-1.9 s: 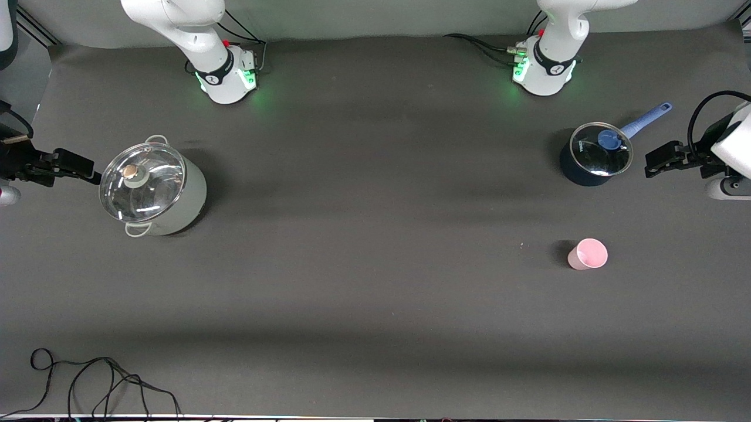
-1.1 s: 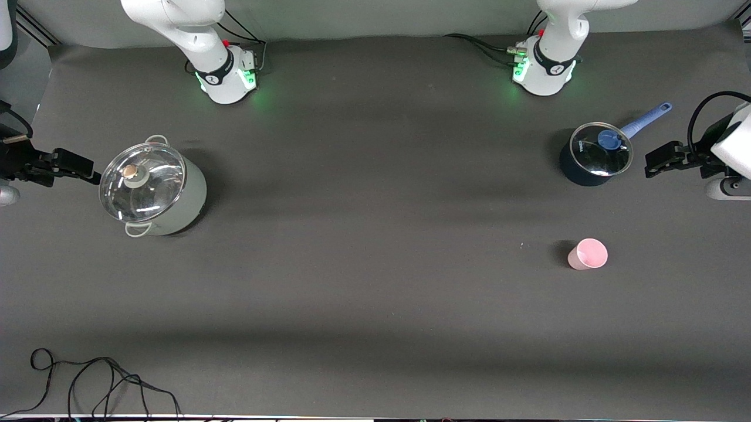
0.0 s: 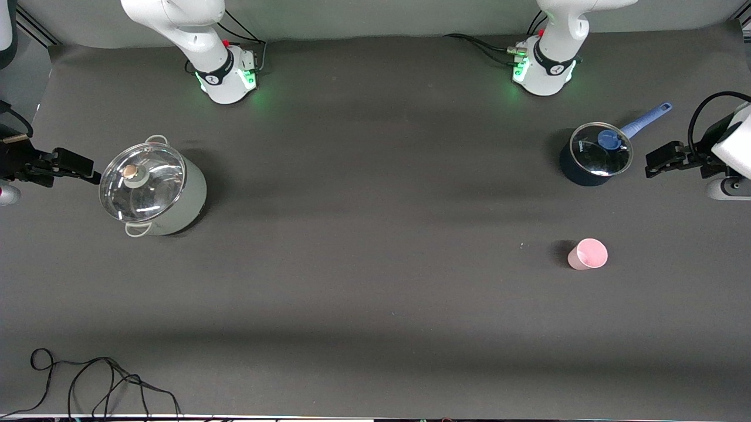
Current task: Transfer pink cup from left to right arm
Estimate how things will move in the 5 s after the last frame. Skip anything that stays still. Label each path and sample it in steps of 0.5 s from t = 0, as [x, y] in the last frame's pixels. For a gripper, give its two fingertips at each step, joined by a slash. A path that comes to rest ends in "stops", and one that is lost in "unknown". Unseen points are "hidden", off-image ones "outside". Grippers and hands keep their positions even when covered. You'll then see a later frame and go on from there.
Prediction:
robot's left gripper: [649, 173]/[700, 173] [649, 173]/[700, 173] [649, 173]/[700, 173] [649, 173]/[700, 173] [649, 173]/[700, 173] [649, 173]/[700, 174] [677, 173]/[726, 191] [695, 198]/[730, 234] [690, 207]/[709, 245] [641, 223]/[650, 257] [616, 228]/[626, 259]

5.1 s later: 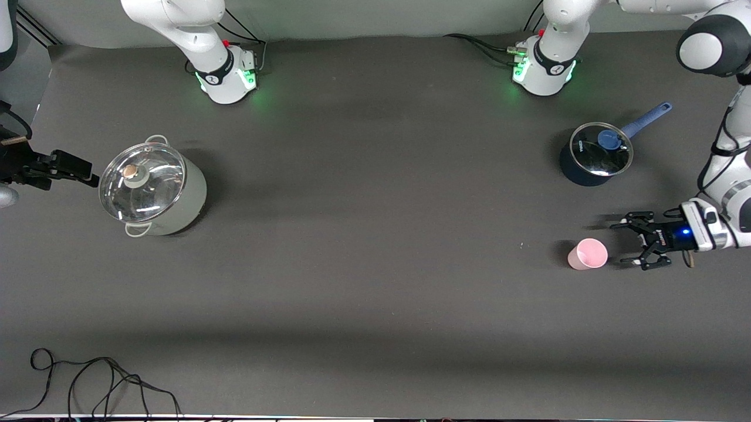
pink cup: [588, 254] [588, 254] [588, 254] [581, 263] [546, 284] [485, 305] [421, 307] [358, 294] [307, 277] [287, 254] [284, 253]
robot's left gripper: [612, 228]/[622, 259] [595, 236]/[606, 266] [580, 246]/[592, 276] [571, 256]/[579, 277] [541, 275]/[550, 297] [466, 302]/[477, 326] [408, 309]/[421, 335] [347, 299]/[364, 326] [300, 266]/[319, 293] [281, 245]/[301, 270] [275, 246]/[299, 268]
robot's right gripper: [51, 185]/[95, 183] [51, 186]/[96, 183] [51, 186]/[96, 183] [51, 186]/[96, 183] [51, 186]/[96, 183] [48, 183]/[91, 184] [42, 155]/[73, 178] [55, 149]/[74, 180] [81, 154]/[99, 187] [124, 179]/[143, 214] [198, 185]/[219, 221]

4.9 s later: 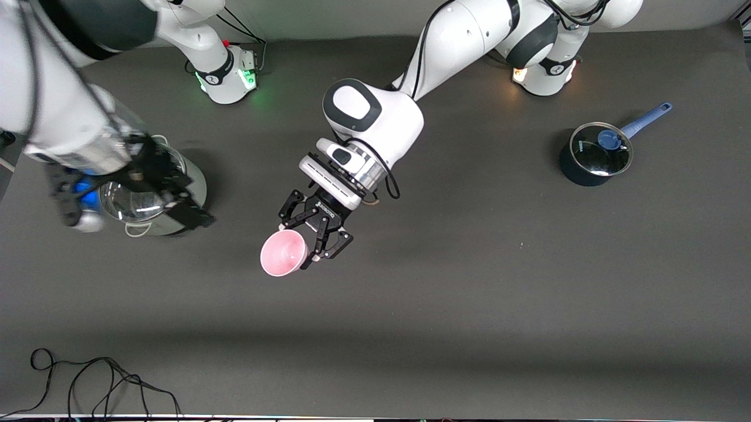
pink cup: [284, 253] [284, 253] [284, 253] [284, 253] [283, 252] [281, 251] [280, 250] [278, 251] [242, 268] [136, 282] [50, 264]
robot's left gripper: [276, 247]/[300, 269] [276, 248]/[300, 270] [275, 248]/[300, 269] [275, 248]/[300, 269] [275, 248]/[300, 270] [275, 247]/[300, 269] [272, 244]/[296, 266] [272, 241]/[302, 268] [274, 242]/[309, 272] [298, 268]/[333, 299] [355, 292]/[388, 337]
robot's right gripper: [190, 185]/[211, 221] [224, 188]/[247, 222] [230, 207]/[252, 241] [251, 220]/[275, 253] [255, 224]/[276, 251] [264, 232]/[275, 245] [268, 238]/[269, 240] [267, 238]/[268, 239] [226, 256]/[228, 257] [120, 271]/[121, 272] [5, 263]/[7, 264]

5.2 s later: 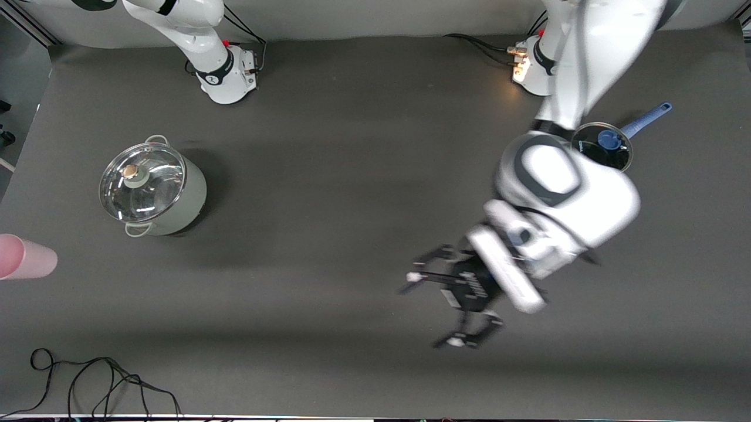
pink cup: [21, 258] [64, 270] [106, 283] [141, 294] [147, 298] stops
robot's left gripper: [405, 296]/[436, 346] [567, 253]/[581, 303] [676, 185]/[701, 227] [694, 177]/[737, 194] [645, 162]/[694, 165] [637, 160]/[687, 165] [614, 160]/[667, 165] [614, 154]/[666, 158] [598, 150]/[648, 147] [594, 156]/[643, 153] [621, 172]/[671, 171]
robot's right gripper: outside [27, 273]/[29, 273] [92, 292]/[93, 291] [124, 297]/[126, 297] [131, 300]/[132, 300] [129, 302]/[138, 301] [114, 303]/[144, 299] [97, 292]/[130, 284] [51, 238]/[90, 227] [64, 191]/[105, 182] [63, 191]/[105, 187]

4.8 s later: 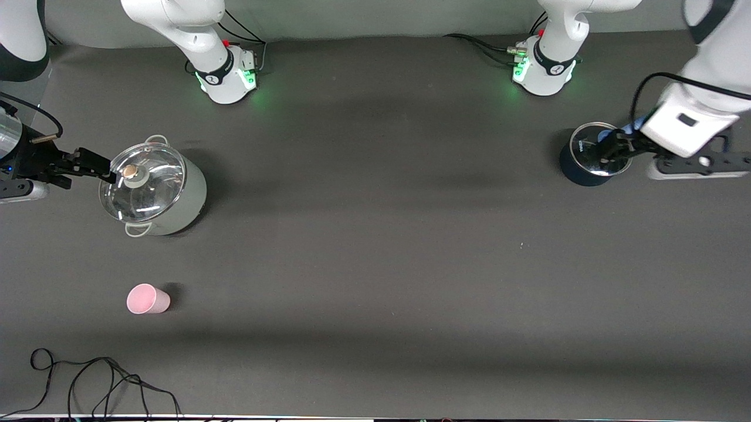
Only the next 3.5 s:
robot's left gripper: [605, 166]/[655, 164] [626, 172]/[678, 173] stops
robot's right gripper: [71, 185]/[112, 180] [51, 203]/[94, 200] [48, 203]/[92, 201] [39, 201]/[82, 201] [42, 201]/[87, 200] [34, 202]/[79, 201] [39, 197]/[83, 196] [44, 190]/[88, 189]

